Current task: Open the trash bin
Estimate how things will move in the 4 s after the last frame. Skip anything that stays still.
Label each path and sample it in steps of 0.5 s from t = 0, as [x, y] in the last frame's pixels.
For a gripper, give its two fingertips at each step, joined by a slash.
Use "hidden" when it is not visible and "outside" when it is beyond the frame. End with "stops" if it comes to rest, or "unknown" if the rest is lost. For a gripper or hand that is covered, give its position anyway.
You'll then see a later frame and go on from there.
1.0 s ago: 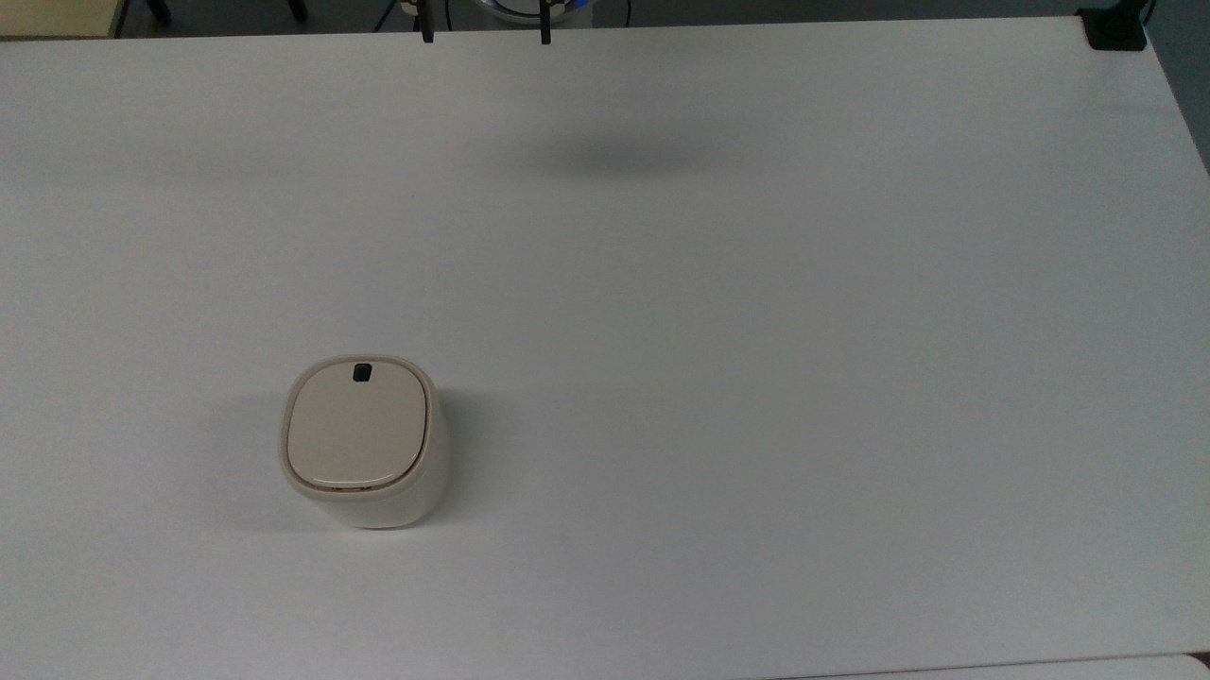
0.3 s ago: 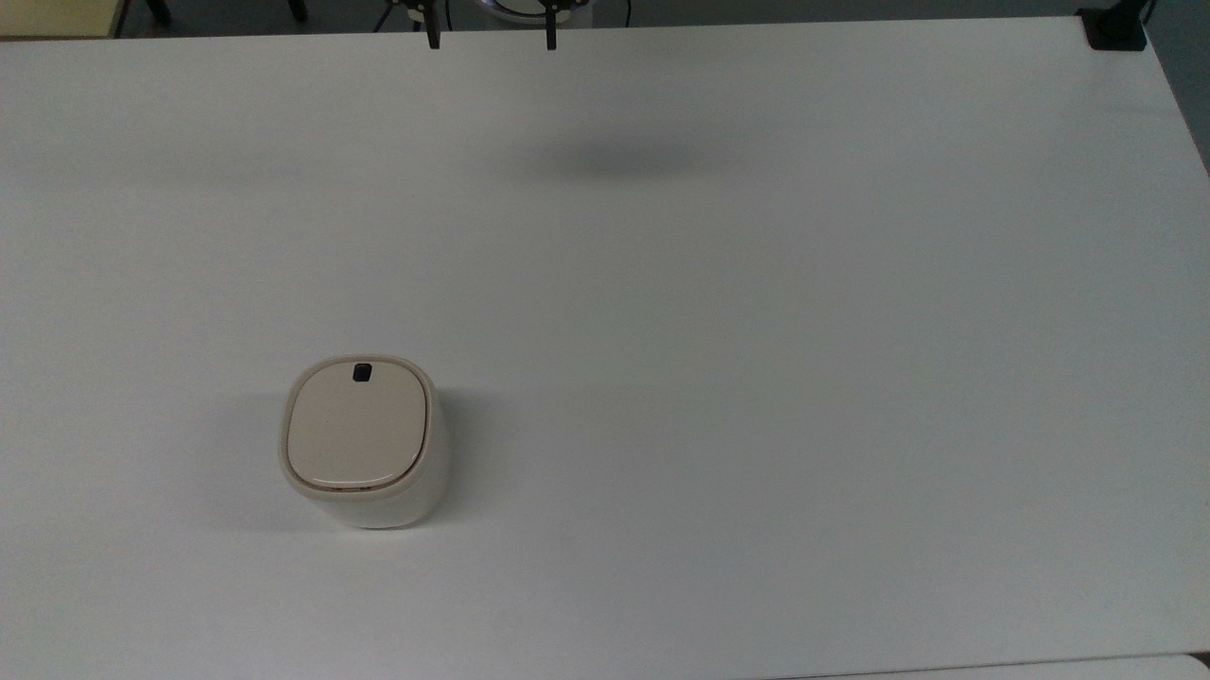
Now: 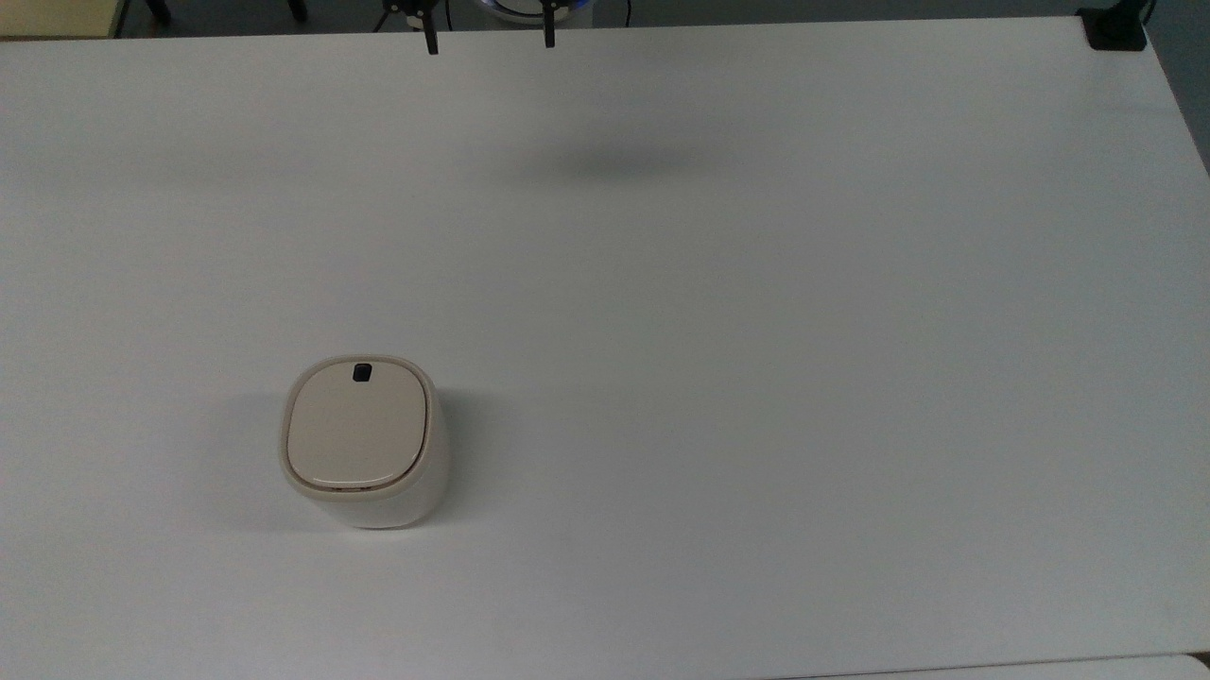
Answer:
beige trash bin lid: [357, 425] [357, 425] [357, 425] [357, 425] [357, 425] [351, 433] [338, 450] stops
gripper: [438, 53]/[543, 46] [409, 105]/[470, 99] [368, 236]/[369, 236] [328, 337]/[328, 337] [345, 384]/[345, 384] [331, 372]/[331, 372] [328, 223]/[333, 225] [391, 68]/[462, 81] [434, 25]/[538, 39]

